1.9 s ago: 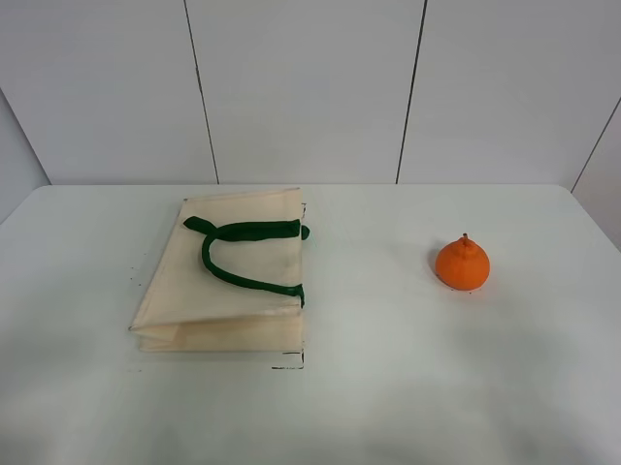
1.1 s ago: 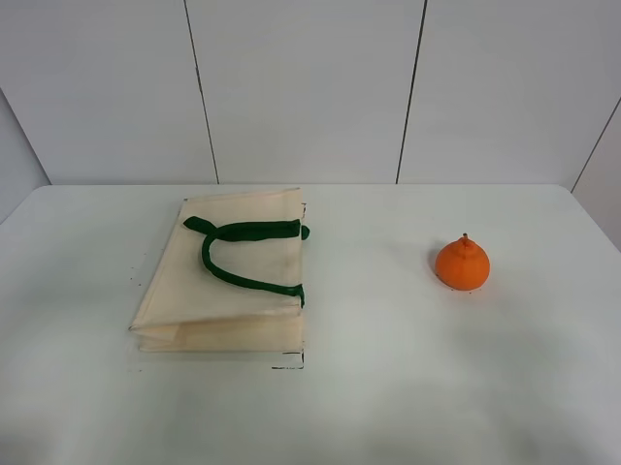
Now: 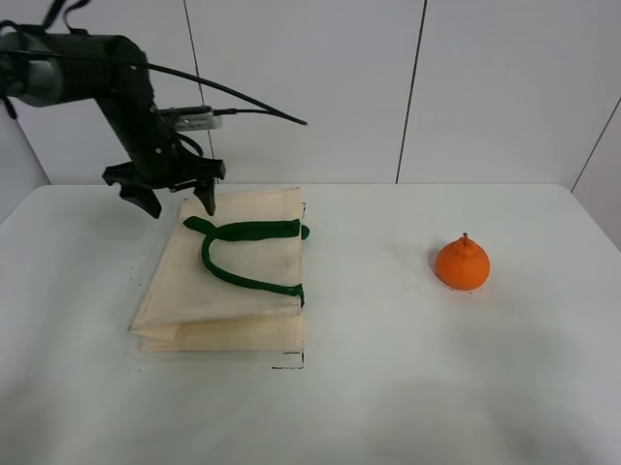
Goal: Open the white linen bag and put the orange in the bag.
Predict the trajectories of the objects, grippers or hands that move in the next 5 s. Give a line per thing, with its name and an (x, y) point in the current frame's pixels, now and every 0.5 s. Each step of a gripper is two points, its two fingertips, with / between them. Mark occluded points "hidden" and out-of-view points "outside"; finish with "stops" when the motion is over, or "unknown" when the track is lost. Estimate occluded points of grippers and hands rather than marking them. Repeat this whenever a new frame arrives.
white linen bag with green handles: (228, 273) (228, 273) (228, 273) (228, 272) (229, 270) (234, 244) (247, 233) stops
orange: (462, 264) (462, 264) (462, 264) (462, 264) (462, 264) (462, 264) (462, 264) (462, 264) (462, 264) (463, 254) (430, 160)
left gripper: (156, 218)/(212, 215) (172, 239)/(221, 238) (187, 261)/(231, 260) (202, 245)/(225, 245) (206, 173)/(217, 175) (199, 90)/(209, 93) (196, 65)/(206, 67) stops
right gripper: outside outside outside outside outside outside (523, 230)/(607, 229) (469, 240)/(535, 239) (441, 263)/(496, 261) (457, 256)/(478, 248) (420, 164)/(446, 157)

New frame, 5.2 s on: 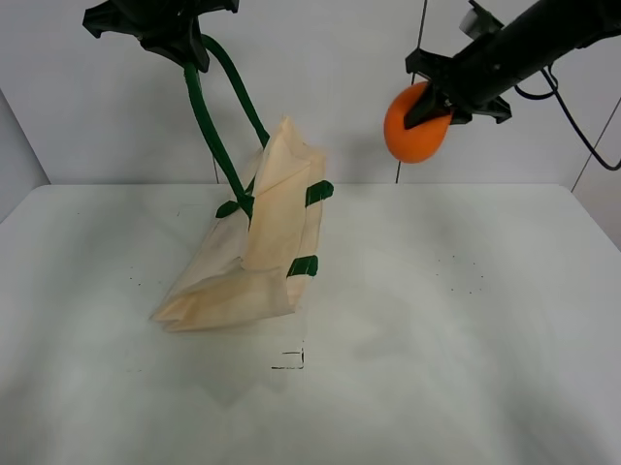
white linen bag with green handles: (250, 234) (250, 234) (250, 234) (250, 235) (250, 239) (250, 239) (250, 239) (250, 239) (250, 239) (250, 239) (251, 251)
orange: (417, 123) (296, 185) (281, 203) (280, 209) (249, 248) (244, 254) stops
left gripper: (197, 69)/(206, 72) (197, 69)/(206, 72) (197, 69)/(206, 72) (197, 69)/(206, 72) (198, 70)/(207, 73) (198, 70)/(207, 73) (198, 70)/(207, 73) (198, 70)/(207, 73) (198, 70)/(207, 73) (198, 70)/(207, 73) (220, 118)/(230, 120)
right gripper: (406, 127)/(433, 121) (289, 189)/(312, 184) (273, 207)/(295, 201) (257, 200)/(311, 210) (314, 201)/(371, 194) (395, 196)/(454, 190) (467, 190)/(530, 190) (482, 198)/(551, 197) outside outside outside

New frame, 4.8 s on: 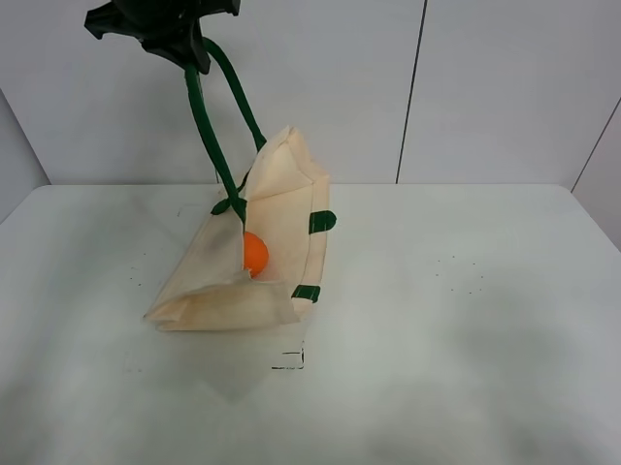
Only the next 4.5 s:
white linen bag with green handles: (250, 239) (253, 263) (253, 268) stops
left gripper: (199, 71)/(208, 74) (243, 169)/(254, 170) (218, 203)/(254, 205) (182, 207)/(225, 208) (138, 201)/(182, 199) (70, 216)/(125, 212) outside outside outside outside

